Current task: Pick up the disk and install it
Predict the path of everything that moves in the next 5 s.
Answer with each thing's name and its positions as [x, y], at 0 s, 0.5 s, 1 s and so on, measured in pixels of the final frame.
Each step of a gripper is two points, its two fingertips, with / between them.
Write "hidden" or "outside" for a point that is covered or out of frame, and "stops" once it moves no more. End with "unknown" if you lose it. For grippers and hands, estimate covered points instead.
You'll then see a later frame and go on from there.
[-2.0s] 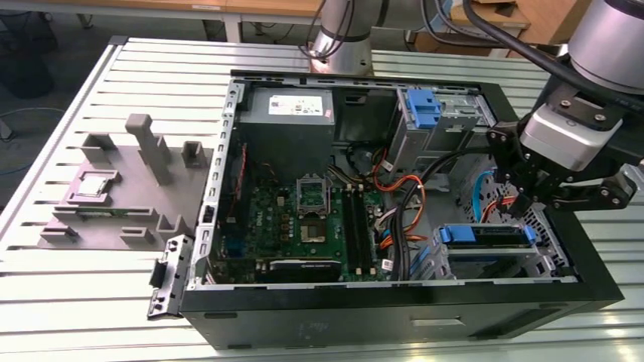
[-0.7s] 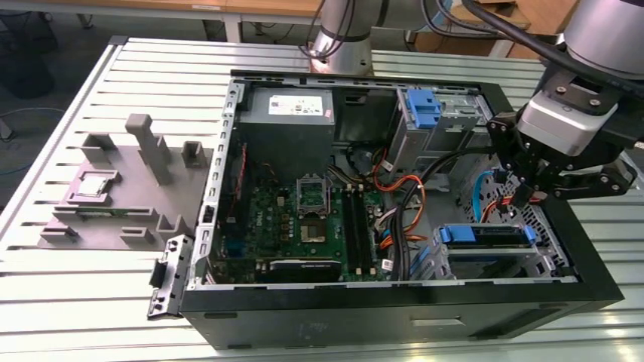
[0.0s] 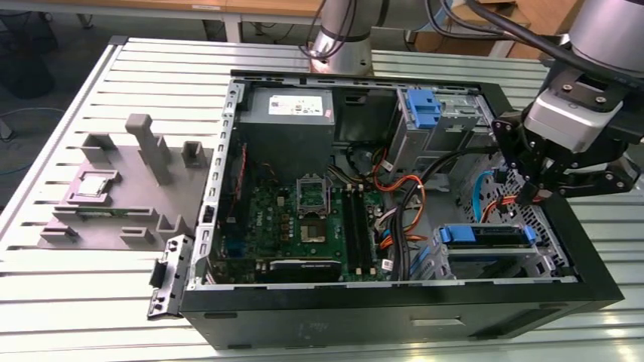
gripper: [528, 198]/[528, 198] [532, 197]/[533, 197] [535, 196]/[535, 196] [536, 192]/[536, 192] [540, 194]/[540, 194] [541, 195]/[542, 195] [541, 193]/[542, 193] [540, 191]/[546, 194] [538, 189]/[551, 194] [536, 188]/[557, 196] [537, 190]/[557, 197]

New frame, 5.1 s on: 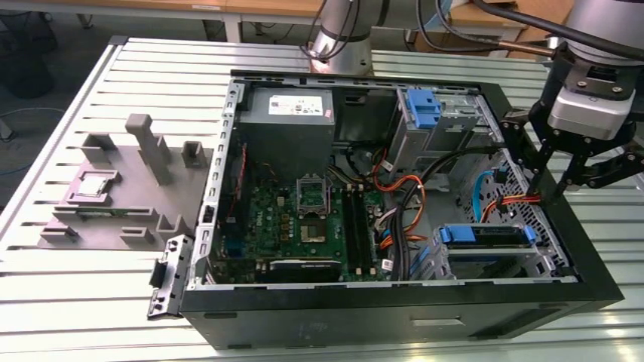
gripper: [537, 190]/[558, 197] [537, 190]/[558, 197] [542, 192]/[552, 195] [545, 192]/[551, 194] [544, 191]/[550, 193] [541, 192]/[547, 193] [541, 194]/[547, 196] [540, 196]/[546, 199] [539, 198]/[545, 201] [538, 201]/[544, 204] [537, 203]/[542, 206]

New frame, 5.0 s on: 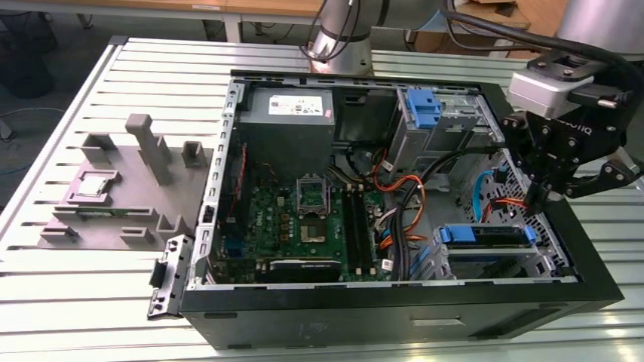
gripper: [537, 203]/[542, 206] [535, 205]/[540, 208] [532, 207]/[537, 210] [529, 208]/[533, 212] [526, 210]/[529, 214] stops

